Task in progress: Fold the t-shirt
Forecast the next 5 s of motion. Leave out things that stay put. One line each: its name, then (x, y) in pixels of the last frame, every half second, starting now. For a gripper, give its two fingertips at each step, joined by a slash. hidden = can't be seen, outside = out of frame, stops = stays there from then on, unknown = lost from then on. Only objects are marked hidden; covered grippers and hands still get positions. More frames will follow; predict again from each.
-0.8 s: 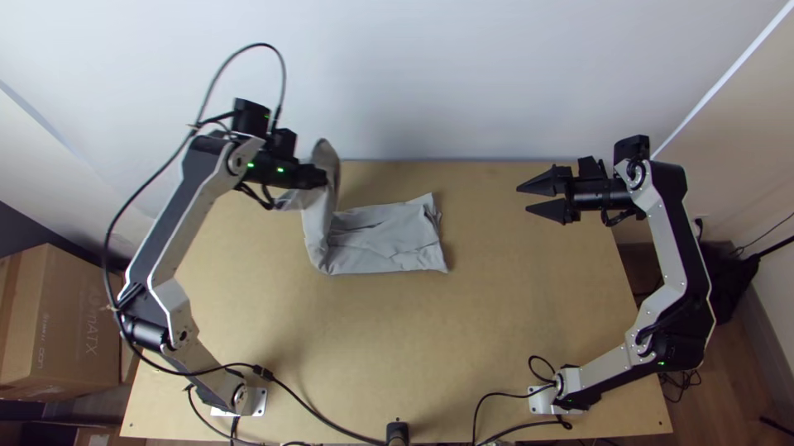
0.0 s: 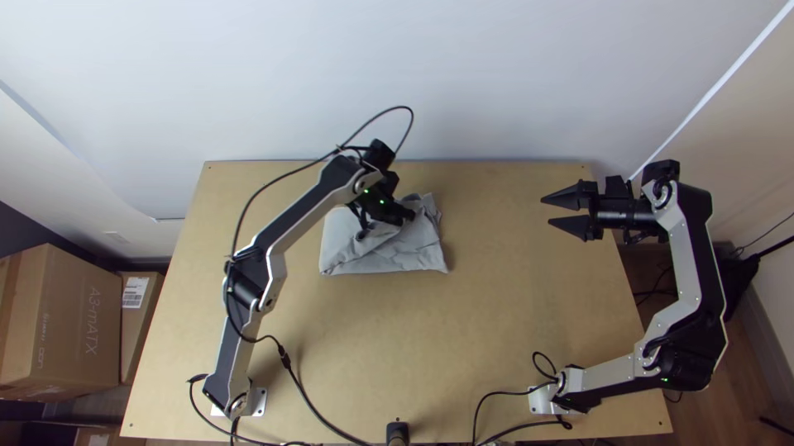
robot's left gripper: (388, 224)/(416, 231) (422, 234)/(450, 243) (370, 166)/(401, 168) (329, 178)/(360, 179) (324, 177)/(356, 179) (322, 180)/(354, 182) (318, 180)/(351, 182) (310, 179)/(342, 180) stops
robot's right gripper: (537, 198)/(546, 221) (518, 219)/(529, 239) (451, 236)/(472, 246) (421, 220)/(445, 224) (418, 210)/(443, 215) (431, 193)/(456, 200) (419, 231)/(447, 238) (393, 241)/(421, 244) (390, 240)/(418, 243) (411, 249)/(439, 253) (436, 257)/(464, 263)

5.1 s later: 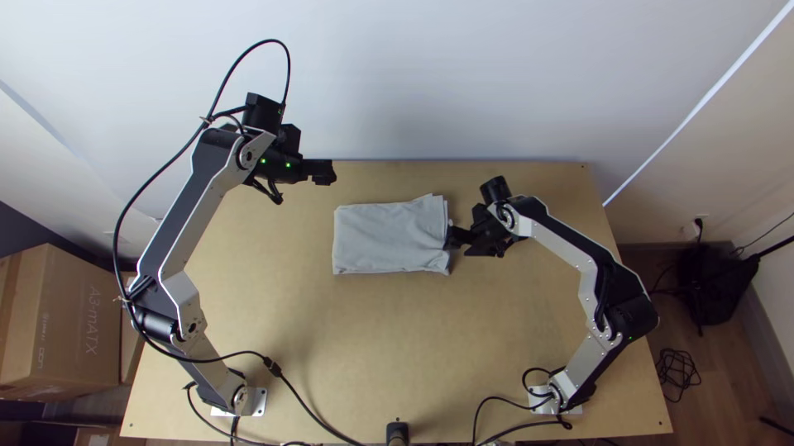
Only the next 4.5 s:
gray t-shirt: (392, 237) (392, 237) (400, 232) (447, 209) (538, 193) (552, 195) stops
robot's left gripper: (307, 180)/(340, 181) (295, 179)/(329, 178) (285, 177)/(319, 176) (284, 173)/(319, 172) (295, 175)/(330, 176) (251, 143)/(289, 138) (125, 128)/(178, 118) (145, 246)/(195, 241) (204, 280)/(243, 276) (209, 282)/(248, 278)
robot's right gripper: (439, 248)/(466, 255) (428, 224)/(453, 230) (409, 228)/(431, 235) (468, 198)/(486, 211) (566, 189)/(577, 211) (633, 164)/(653, 187) (725, 85)/(763, 108) (641, 208)/(696, 215) (573, 255)/(619, 256) (535, 269)/(573, 269)

